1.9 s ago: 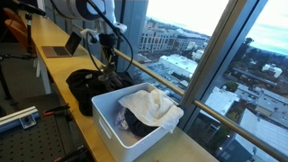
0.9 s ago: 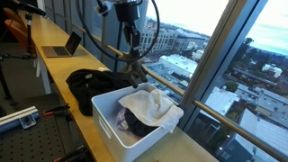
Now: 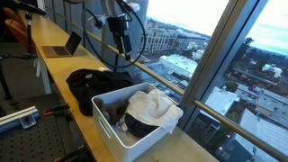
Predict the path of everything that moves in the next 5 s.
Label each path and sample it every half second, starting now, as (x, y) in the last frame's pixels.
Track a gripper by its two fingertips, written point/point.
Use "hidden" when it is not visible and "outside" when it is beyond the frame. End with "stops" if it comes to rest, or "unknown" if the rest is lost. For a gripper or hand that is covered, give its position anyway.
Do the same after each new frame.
light grey sock: (104, 71) (104, 71) (104, 71) (104, 71) (104, 71) (104, 71) (104, 71) hidden hidden (122, 68) (139, 64)
gripper: (128, 60)/(122, 54) (121, 67)/(114, 62) (118, 60)/(110, 56) (116, 63)/(107, 59) (112, 67)/(104, 63) (105, 70)/(97, 67) (106, 75)/(98, 71) (106, 76)/(101, 73) (107, 74)/(107, 73) (125, 62)/(125, 62) (142, 57)/(142, 57)

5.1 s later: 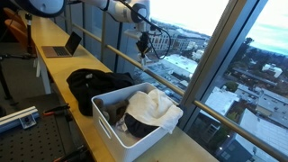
light grey sock: (144, 63) (141, 72) (137, 83) (125, 105) (118, 105) stops
black jacket: (98, 89) (98, 89) (98, 89) (98, 89) (98, 89) (98, 89) (98, 89) (98, 89) (99, 89) (101, 89) (104, 87)
gripper: (144, 58)/(143, 58) (145, 62)/(144, 62) (138, 75)/(138, 74) (128, 93)/(127, 91) (123, 74)/(118, 69) (112, 65)/(105, 60) (103, 73)/(96, 68) (107, 81)/(100, 76) (106, 85)/(99, 80) (106, 84)/(103, 82) (115, 75)/(115, 75)

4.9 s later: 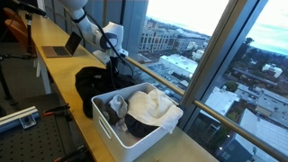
black jacket: (103, 89) (111, 81) (124, 65) (135, 45) (134, 36) (131, 27) (128, 27) (137, 35) (176, 47) (152, 73) (141, 92)
gripper: (111, 79)/(111, 78) (125, 61)/(125, 60) (136, 31)/(136, 30) outside outside outside outside outside outside (178, 4)/(176, 4) (159, 36)/(157, 36)

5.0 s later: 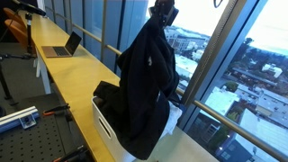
black jacket: (141, 92) (138, 104) (138, 112) stops
gripper: (159, 36)/(157, 36) (148, 62)/(147, 61) (140, 88)/(139, 87) (137, 108)/(136, 107) (139, 116)/(138, 115) (139, 118)/(138, 117) (155, 94)/(146, 88) (141, 64)/(130, 60) (118, 71)/(106, 67) (116, 73)/(101, 70) (113, 85)/(98, 82)

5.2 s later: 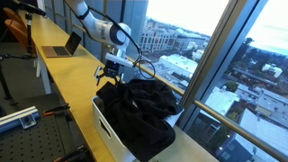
gripper: (114, 89)/(98, 86) (114, 98)/(99, 95) (114, 94)/(109, 92) (129, 70)/(129, 70) (123, 72)/(115, 70) (117, 84)/(102, 78) (117, 93)/(102, 87) (114, 99)/(100, 94) (111, 102)/(105, 100) (110, 100)/(109, 100) (123, 81)/(122, 80)

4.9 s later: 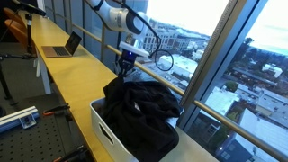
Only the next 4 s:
gripper: (120, 84)/(119, 83) (139, 71)/(138, 71) (134, 99)/(134, 98) (128, 120)/(127, 119) (127, 120)/(126, 120) (131, 115)/(123, 111) (141, 90)/(125, 85) (140, 75)/(124, 72) (140, 75)/(123, 72)

